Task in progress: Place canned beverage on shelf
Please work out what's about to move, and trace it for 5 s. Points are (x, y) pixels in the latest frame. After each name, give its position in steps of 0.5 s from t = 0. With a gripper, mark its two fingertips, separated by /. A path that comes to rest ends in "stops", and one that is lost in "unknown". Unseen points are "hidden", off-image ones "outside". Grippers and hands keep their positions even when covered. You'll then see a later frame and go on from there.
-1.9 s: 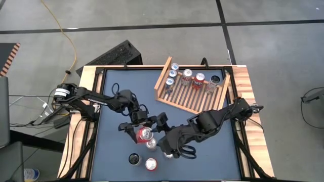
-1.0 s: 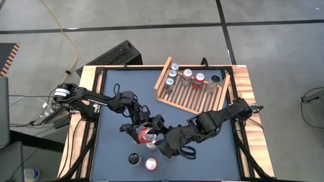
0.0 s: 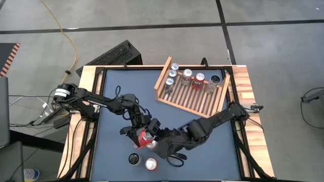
robot's right gripper: (152, 136)/(145, 128) (157, 140)/(150, 132) (154, 143)/(146, 136) (152, 144)/(144, 138) (151, 143)/(142, 136) (152, 142)/(142, 134) (152, 143)/(142, 136) (151, 142)/(142, 135) (150, 142)/(141, 135) (149, 142)/(140, 135) (150, 141)/(140, 132)

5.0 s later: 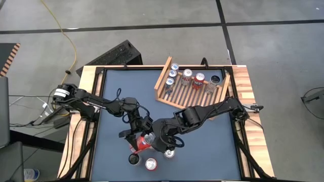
red soda can: (142, 143) (142, 143) (140, 143) (141, 143) (141, 143) (141, 141) (140, 140) (143, 136) (147, 142) (164, 120) (185, 92)
robot's left gripper: (148, 148)/(138, 150) (147, 148)/(137, 150) (145, 148)/(135, 149) (146, 147)/(137, 149) (147, 146)/(137, 148) (148, 146)/(138, 148) (151, 144)/(140, 146) (151, 136)/(141, 138) (156, 125)/(147, 128) (156, 118)/(147, 120) (146, 116)/(133, 120)
robot's right gripper: (150, 141)/(140, 132) (150, 142)/(139, 132) (150, 144)/(139, 134) (149, 144)/(139, 134) (148, 142)/(140, 135) (148, 141)/(142, 136) (147, 139)/(141, 134) (150, 140)/(145, 135) (153, 144)/(147, 137) (174, 121)/(171, 113) (188, 87)/(190, 80)

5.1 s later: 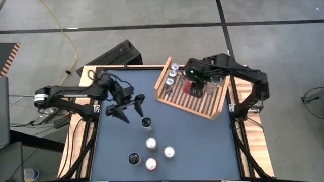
red soda can: (189, 86) (194, 91) stops
robot's left gripper: (142, 117)/(128, 122) (133, 108)/(122, 117) (132, 105)/(122, 115) stops
robot's right gripper: (192, 87)/(194, 80) (195, 91)/(198, 86) (193, 92)/(197, 87) (193, 92)/(197, 87) (194, 90)/(197, 85) (193, 91)/(197, 85) (194, 93)/(198, 87) (194, 93)/(198, 87) (193, 93)/(198, 87) (194, 92)/(199, 86) (193, 94)/(200, 86)

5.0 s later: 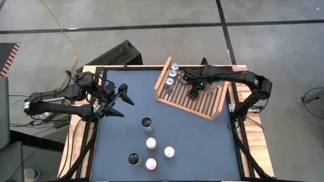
robot's left gripper: (133, 105)/(124, 115) (133, 105)/(124, 115) (133, 105)/(124, 115) (133, 107)/(123, 118) (136, 106)/(130, 116) (128, 106)/(122, 120) (127, 104)/(122, 118) stops
robot's right gripper: (193, 94)/(200, 86) (194, 95)/(201, 87) (193, 91)/(200, 81) (192, 106)/(195, 97) (185, 105)/(185, 105) (175, 104)/(175, 104) (182, 98)/(182, 98) (192, 101)/(192, 101) (194, 99)/(194, 99) (192, 96)/(192, 96) (192, 93)/(192, 93)

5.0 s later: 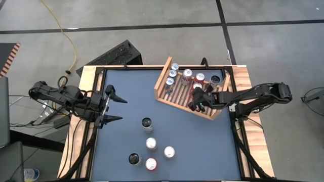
robot's left gripper: (127, 103)/(122, 117) (127, 104)/(122, 118) (127, 105)/(122, 119) (128, 106)/(124, 119) (128, 108)/(123, 121) stops
robot's right gripper: (192, 93)/(192, 93) (180, 103)/(180, 103) (176, 135)/(174, 124) (170, 145)/(170, 134) (167, 158)/(167, 147) (169, 157)/(169, 146) (169, 159)/(169, 145) (168, 161)/(167, 147) (170, 160)/(170, 147) (170, 156)/(171, 146) (169, 159)/(171, 145)

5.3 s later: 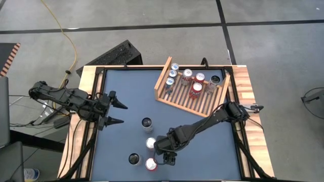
robot's left gripper: (128, 109)/(124, 121) (128, 109)/(124, 121) (128, 109)/(124, 121) (128, 109)/(124, 121) (127, 107)/(124, 120) (127, 106)/(124, 118) (127, 105)/(125, 117) (127, 103)/(125, 116) (127, 101)/(126, 114) stops
robot's right gripper: (167, 158)/(170, 144) (166, 154)/(168, 142) (168, 151)/(169, 142) (173, 124)/(174, 115) (179, 92)/(181, 85) (181, 88)/(183, 81) (179, 86)/(181, 80) (182, 88)/(184, 83) stops

